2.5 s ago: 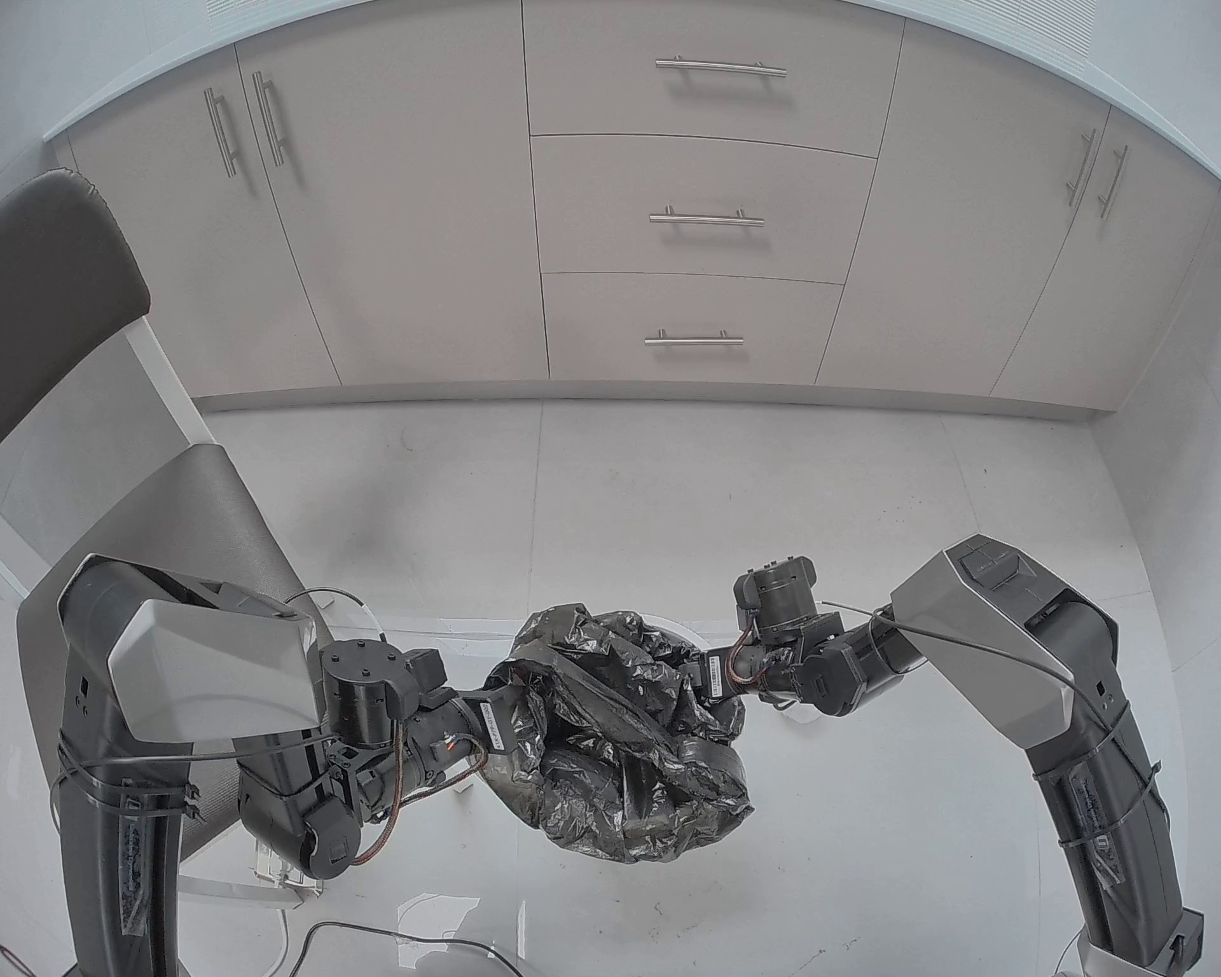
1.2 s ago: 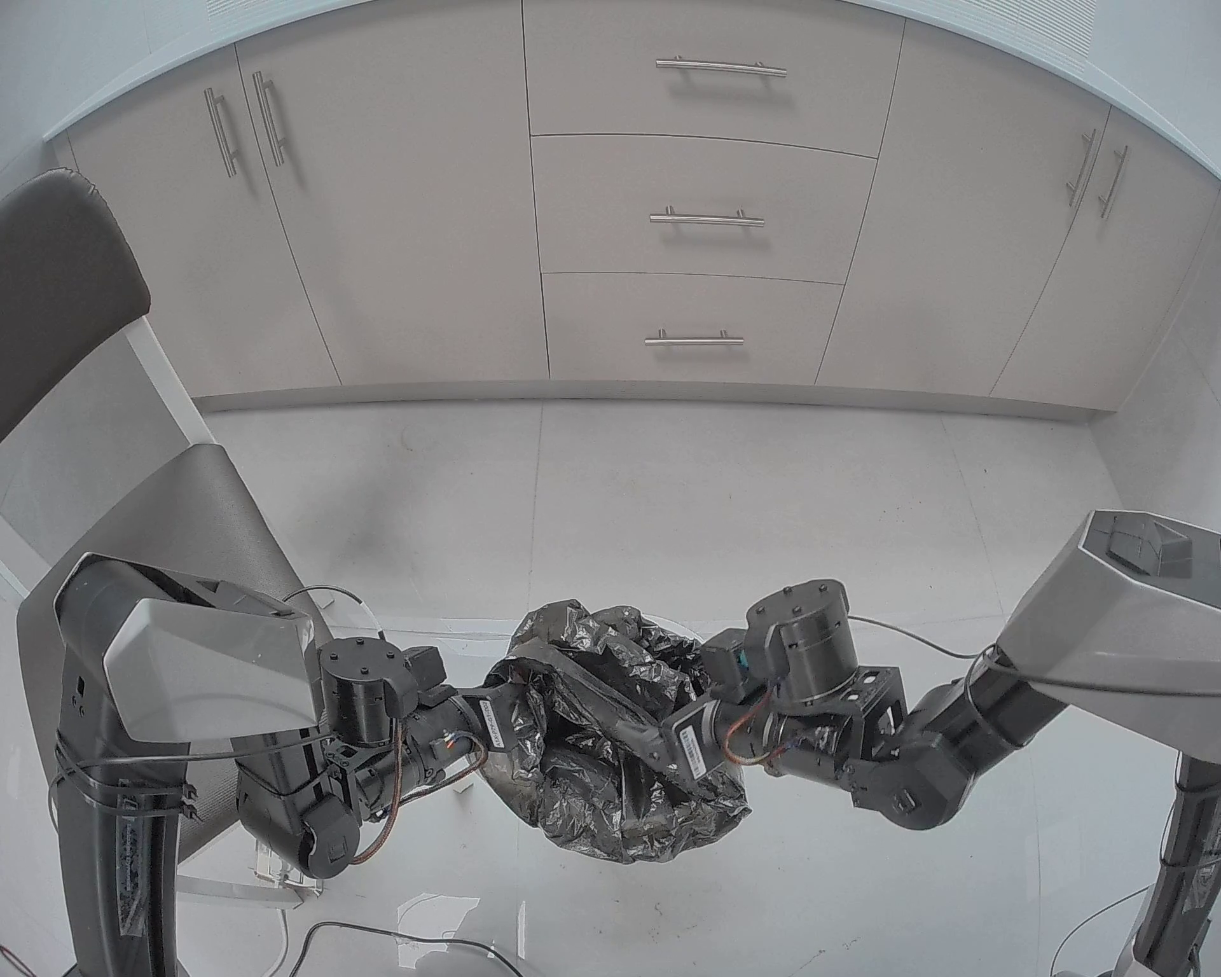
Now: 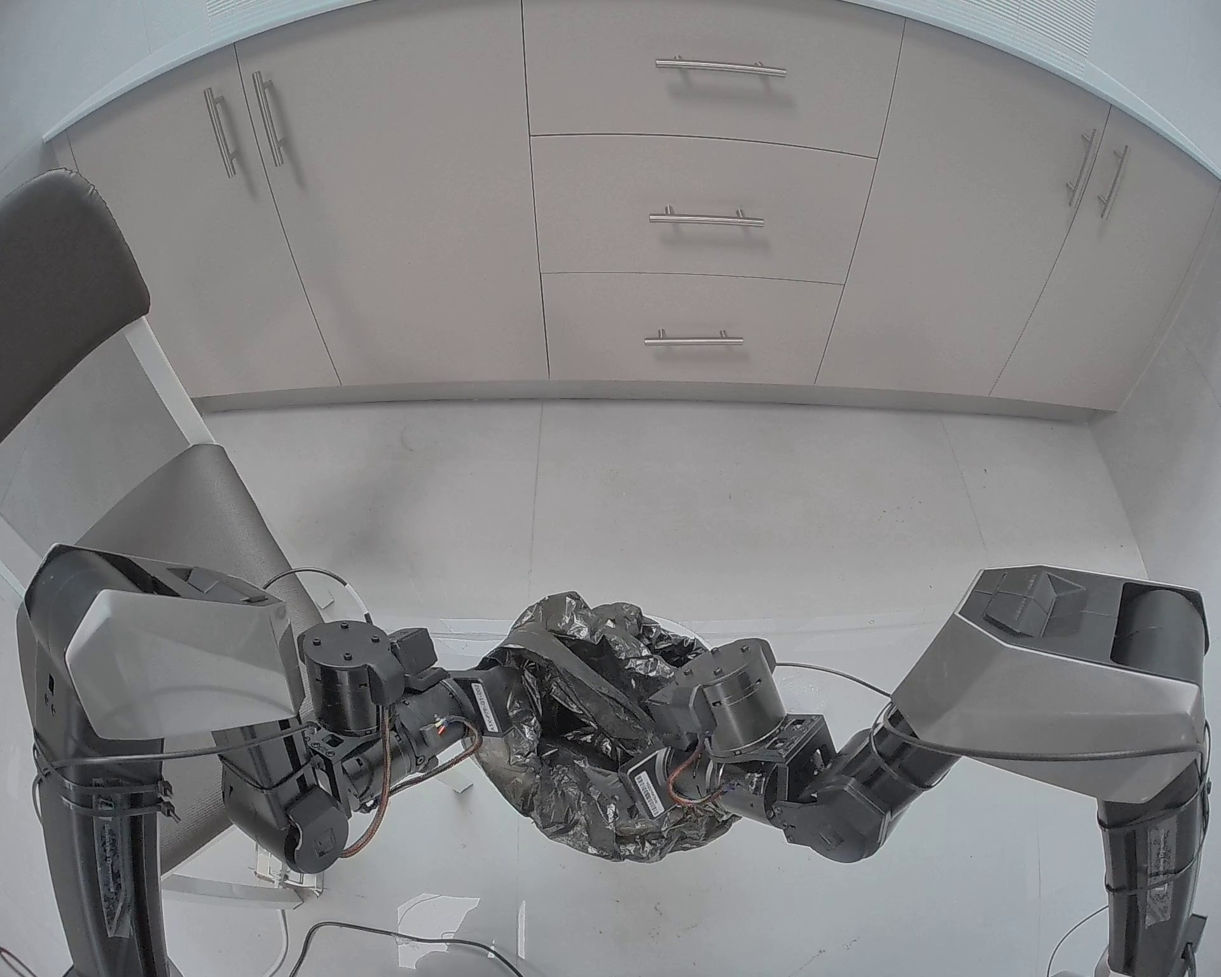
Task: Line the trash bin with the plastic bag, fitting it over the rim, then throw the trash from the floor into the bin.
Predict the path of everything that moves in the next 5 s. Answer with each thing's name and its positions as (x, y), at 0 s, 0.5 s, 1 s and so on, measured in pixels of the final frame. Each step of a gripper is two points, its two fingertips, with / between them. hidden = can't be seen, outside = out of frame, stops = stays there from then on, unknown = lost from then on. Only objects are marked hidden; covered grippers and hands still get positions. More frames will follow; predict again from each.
black plastic bag: (609, 727) (608, 728) (607, 729) (605, 727) (610, 726) (615, 721) (617, 715) (620, 716) (626, 716) (629, 719) (633, 724)
round trash bin: (607, 735) (606, 736) (605, 736) (605, 737) (609, 735) (614, 731) (617, 727) (620, 727) (626, 724) stops
robot's left gripper: (510, 662)/(514, 661) (510, 662)/(514, 662) (510, 662)/(514, 662) (511, 662)/(514, 661) (511, 647)/(514, 647) (519, 626)/(523, 626) (520, 613)/(523, 613) (534, 614)/(537, 614) (539, 623)/(542, 623) (541, 633)/(544, 633) (542, 648)/(545, 648)
robot's right gripper: (596, 766)/(678, 711) (595, 750)/(676, 698) (641, 727)/(645, 725) (653, 710)/(657, 708) (684, 674)/(689, 672) (706, 633)/(710, 631) (703, 619)/(707, 618) (712, 613)/(715, 611) (720, 614)/(724, 612) stops

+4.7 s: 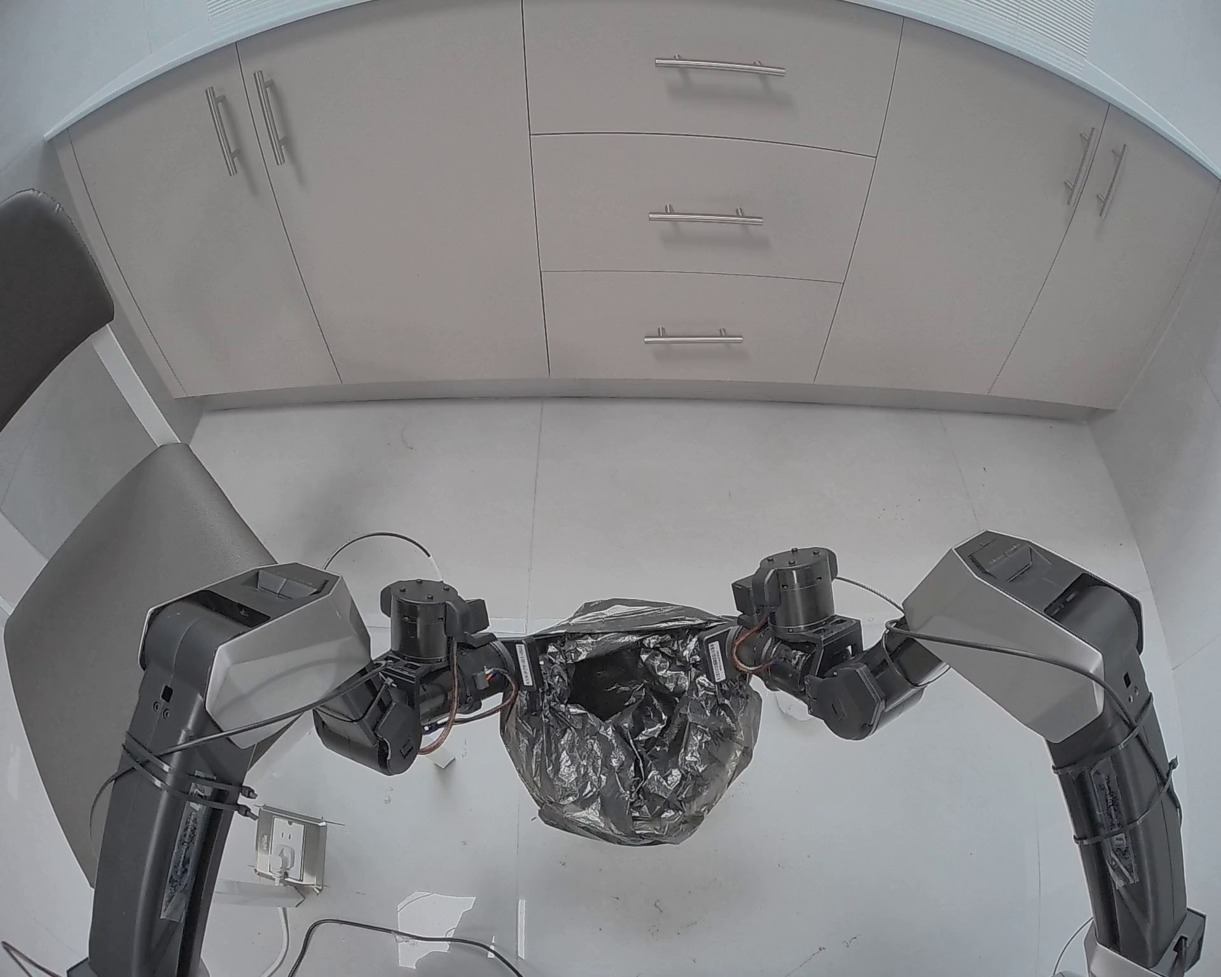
robot's left gripper: (541, 642)/(544, 642) (541, 657)/(544, 657) (540, 650)/(544, 650) (539, 646)/(542, 646) (528, 644)/(547, 643) (490, 650)/(563, 646) (471, 651)/(543, 644) (482, 673)/(560, 671) (478, 710)/(570, 726) (511, 703)/(606, 727) (510, 726)/(600, 754)
robot's right gripper: (720, 620)/(723, 619) (729, 621)/(733, 619) (696, 632)/(761, 609) (682, 627)/(762, 598) (668, 646)/(751, 613) (680, 637)/(765, 604) (692, 642)/(777, 613) (695, 633)/(782, 612) (712, 730)/(794, 711) (722, 748)/(802, 729) (722, 748)/(802, 729)

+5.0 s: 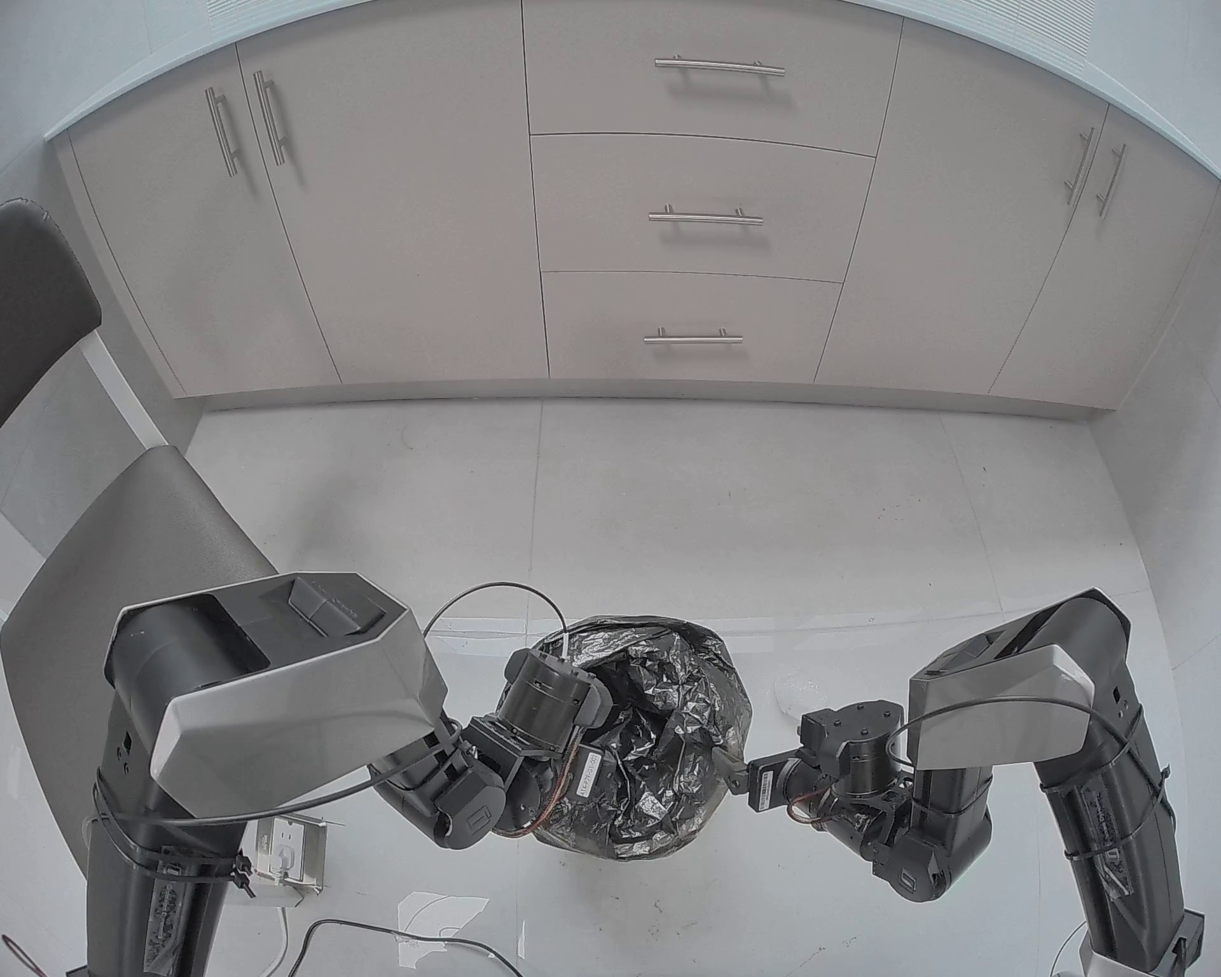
robot's left gripper: (510, 726)/(600, 754) (482, 746)/(569, 779) (460, 767)/(544, 802) (472, 746)/(560, 775) (503, 673)/(604, 695) (455, 535)/(582, 545) (153, 495)/(259, 478) outside/(43, 674) outside/(56, 797) (52, 817)/(143, 867) (54, 822)/(143, 870)
robot's right gripper: (722, 748)/(802, 729) (723, 745)/(803, 727) (723, 745)/(803, 726) (726, 746)/(806, 728) (730, 751)/(810, 732) (731, 743)/(812, 724) (734, 732)/(816, 715) (736, 729)/(818, 712) (737, 727)/(819, 710) (756, 671)/(840, 651) (806, 548)/(889, 536)

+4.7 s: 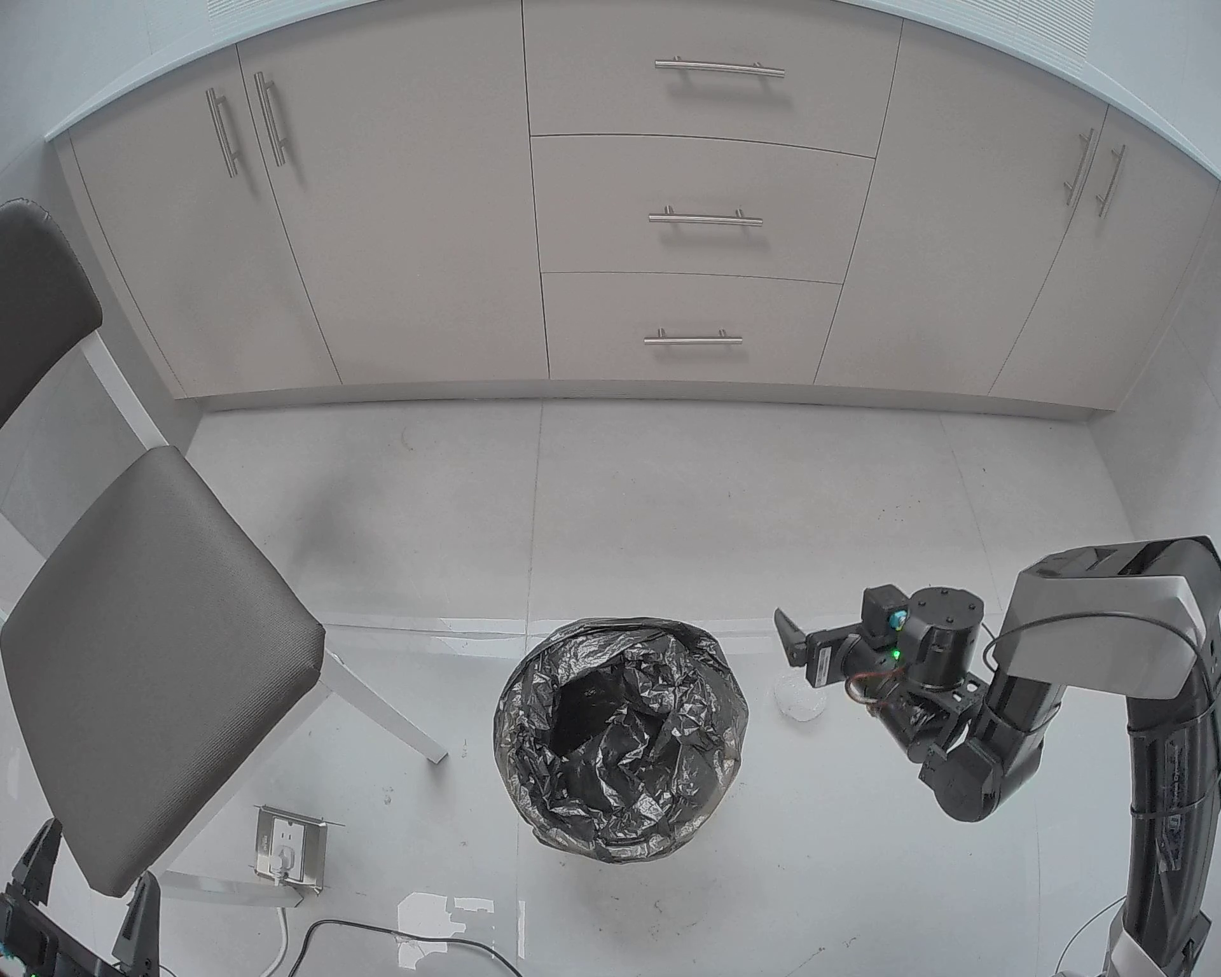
robot's right gripper: (785, 609)/(870, 590) (798, 516)/(881, 507) (777, 460)/(855, 453) (776, 613)/(842, 589) (789, 718)/(848, 686) (776, 726)/(833, 690) (767, 718)/(820, 676) (779, 717)/(829, 672) (776, 712)/(824, 665) (774, 711)/(822, 664) (793, 693)/(800, 686)

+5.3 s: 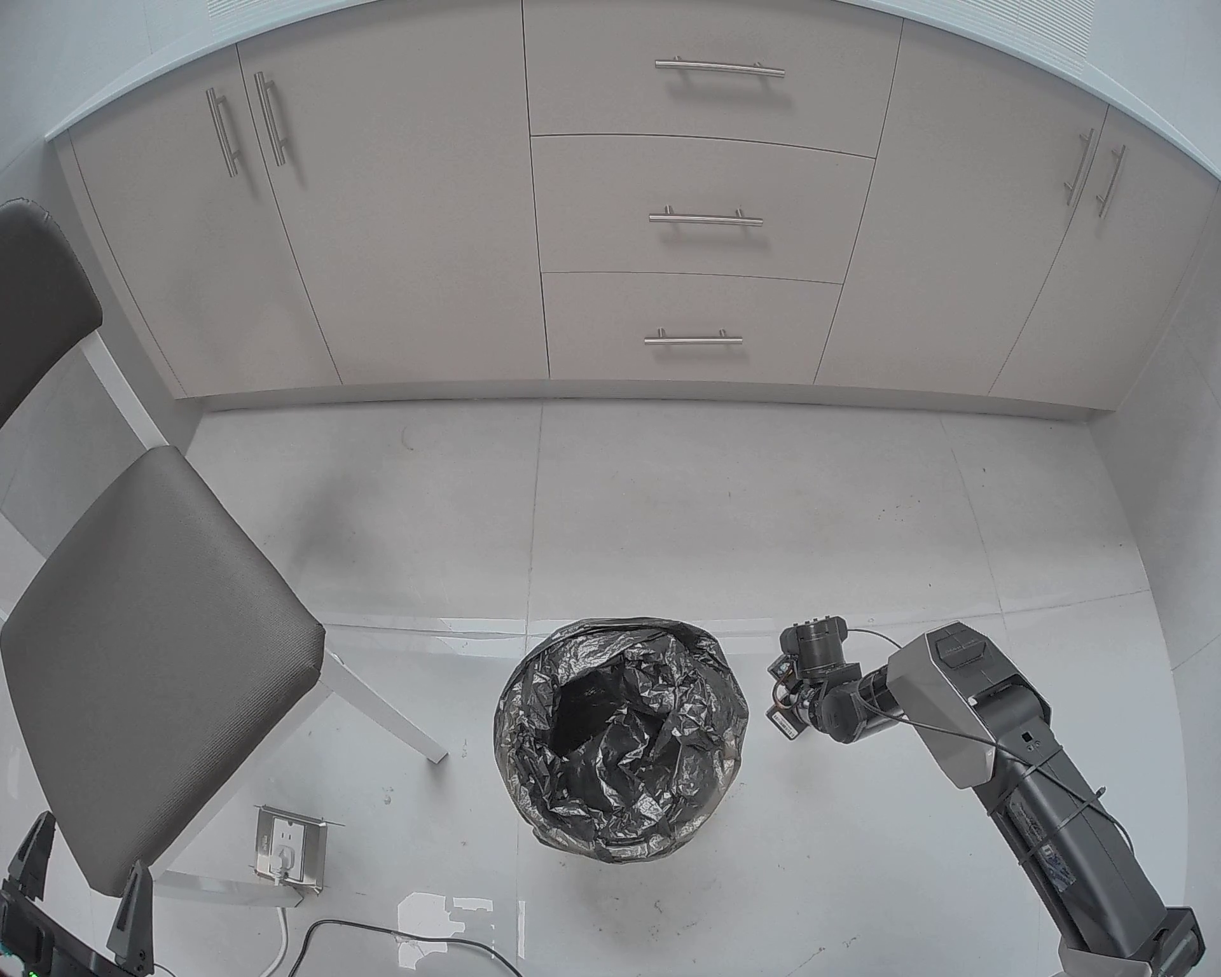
white crumpled trash: (801, 702) (809, 677) (810, 620) (809, 560) (767, 574) (694, 646) (640, 699) (635, 714) (630, 729) (627, 743) (631, 756)
robot's right gripper: (797, 693)/(803, 686) (804, 655)/(811, 649) (811, 587)/(818, 581) (799, 527)/(807, 520) (753, 548)/(764, 542) (679, 617)/(693, 612) (622, 676)/(636, 671) (605, 709)/(619, 703) (606, 714)/(619, 708) (607, 712)/(621, 706) (562, 723)/(656, 682)

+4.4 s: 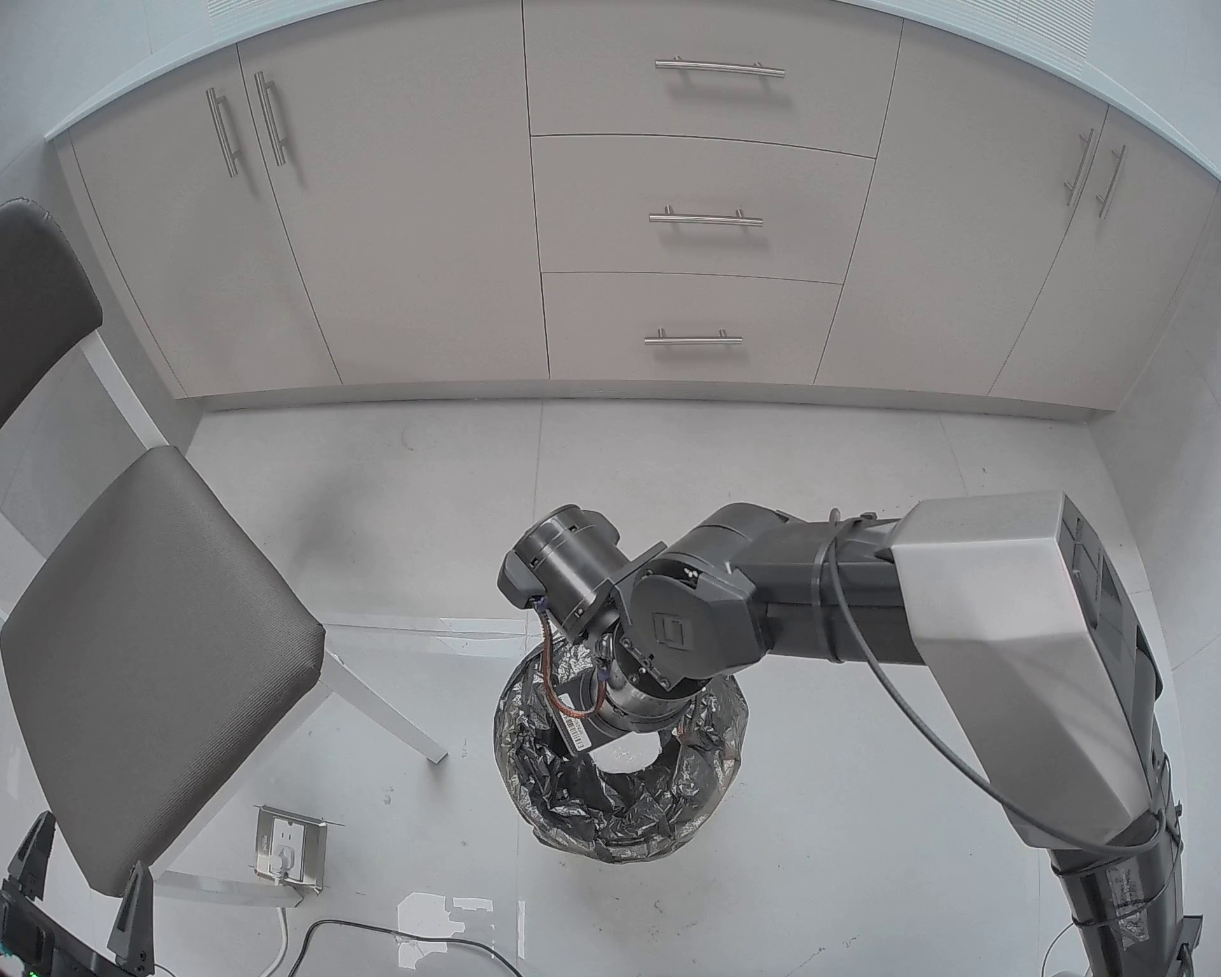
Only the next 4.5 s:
robot's right gripper: (607, 712)/(621, 706) (580, 718)/(642, 690) (557, 726)/(659, 681) (566, 735)/(665, 693) (564, 692)/(655, 650) (610, 680)/(698, 636) (726, 609)/(817, 569) (798, 599)/(896, 555) (963, 522)/(1061, 473) outside

